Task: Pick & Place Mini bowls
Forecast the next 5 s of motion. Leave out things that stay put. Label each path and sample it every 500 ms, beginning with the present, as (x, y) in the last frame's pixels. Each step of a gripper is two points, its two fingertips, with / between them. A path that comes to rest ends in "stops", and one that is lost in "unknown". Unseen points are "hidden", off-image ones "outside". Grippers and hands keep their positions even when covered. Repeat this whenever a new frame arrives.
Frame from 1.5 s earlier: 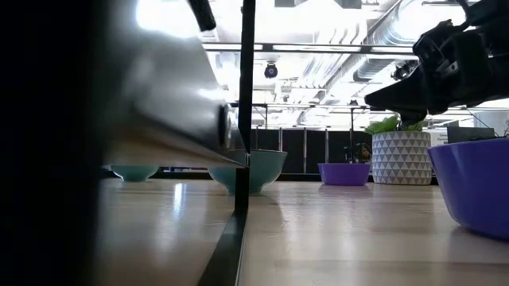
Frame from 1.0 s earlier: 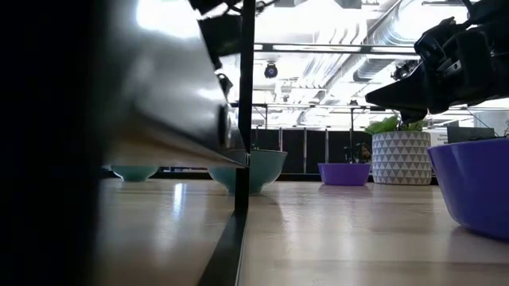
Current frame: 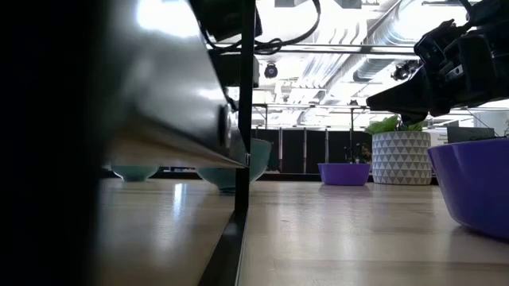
robot's left gripper: (219, 156)/(218, 156) (184, 97)/(184, 97) (121, 32)/(120, 31) outside outside outside (21, 10)/(16, 7) outside outside outside outside

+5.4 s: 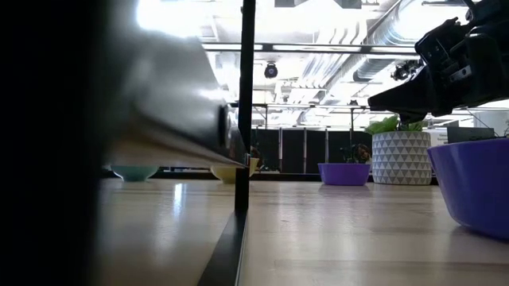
robot's left gripper: outside outside (183, 42)/(183, 42) (197, 67)/(197, 67) (203, 77)/(203, 77) (206, 85)/(206, 85) (205, 94)/(205, 94) (196, 124)/(196, 124) (172, 104)/(172, 104) (57, 85)/(50, 81) (42, 120)/(16, 120)
robot's right gripper: (369, 101)/(369, 102) (370, 102)/(370, 102) (368, 99)/(368, 99) (354, 81)/(354, 81) (343, 83)/(343, 83) (335, 81)/(335, 81) (334, 89)/(334, 89) (325, 104)/(325, 104) (321, 97)/(321, 97) (319, 95)/(319, 95) (318, 93)/(318, 93)

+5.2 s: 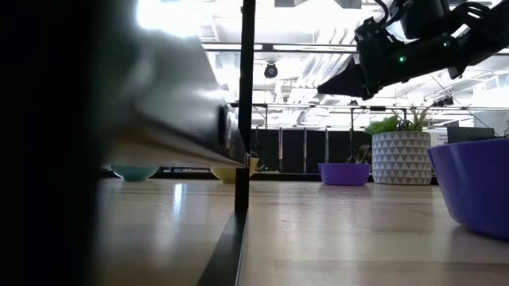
robot's left gripper: (42, 134)/(15, 139) (50, 150)/(37, 155) (45, 126)/(43, 126) outside outside outside outside outside outside outside outside
robot's right gripper: (317, 90)/(317, 90) (317, 88)/(317, 88) (317, 87)/(317, 87) (317, 87)/(317, 87) (317, 87)/(317, 87) (318, 85)/(318, 85) (319, 83)/(319, 83) stops

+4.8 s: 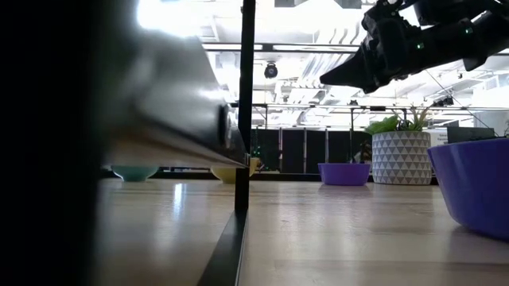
robot's left gripper: outside outside outside outside outside outside outside (173, 21)/(173, 21) (170, 88)/(170, 88) (155, 125)/(155, 125) (139, 146)/(140, 150)

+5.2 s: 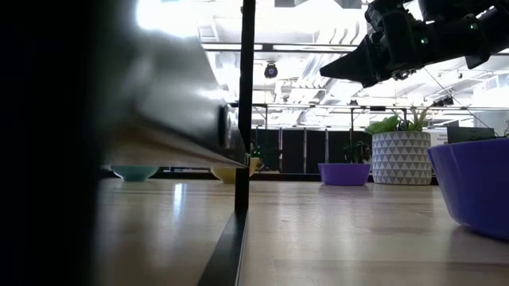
teal footed bowl: (134, 168) (134, 168) hidden (123, 160) (134, 168) (142, 168) (140, 168) (137, 170) (135, 172) (135, 172) (131, 171)
robot's left gripper: (141, 149)/(142, 153) (135, 159)/(135, 159) (126, 133)/(126, 133) (131, 129)/(130, 129) (137, 131)/(136, 131) (143, 132)/(140, 130) (132, 133)/(129, 130) (131, 119)/(123, 111) (138, 92)/(128, 86) (110, 101)/(105, 97) (127, 116)/(126, 110)

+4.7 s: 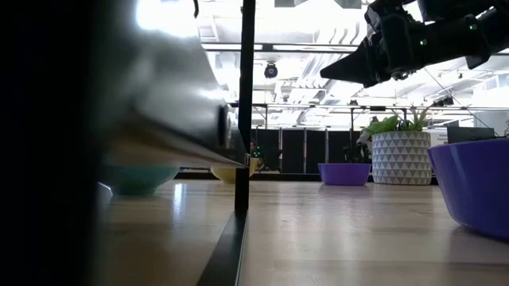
teal footed bowl: (135, 172) (128, 171) (122, 170) (116, 170) hidden hidden hidden hidden hidden hidden hidden
robot's left gripper: (120, 111)/(119, 108) (129, 129)/(128, 119) (126, 155)/(122, 150) (122, 147)/(121, 147) (157, 32)/(156, 31) outside (141, 3)/(140, 1) (142, 10)/(142, 7) outside (109, 36)/(108, 33) (107, 41)/(106, 38)

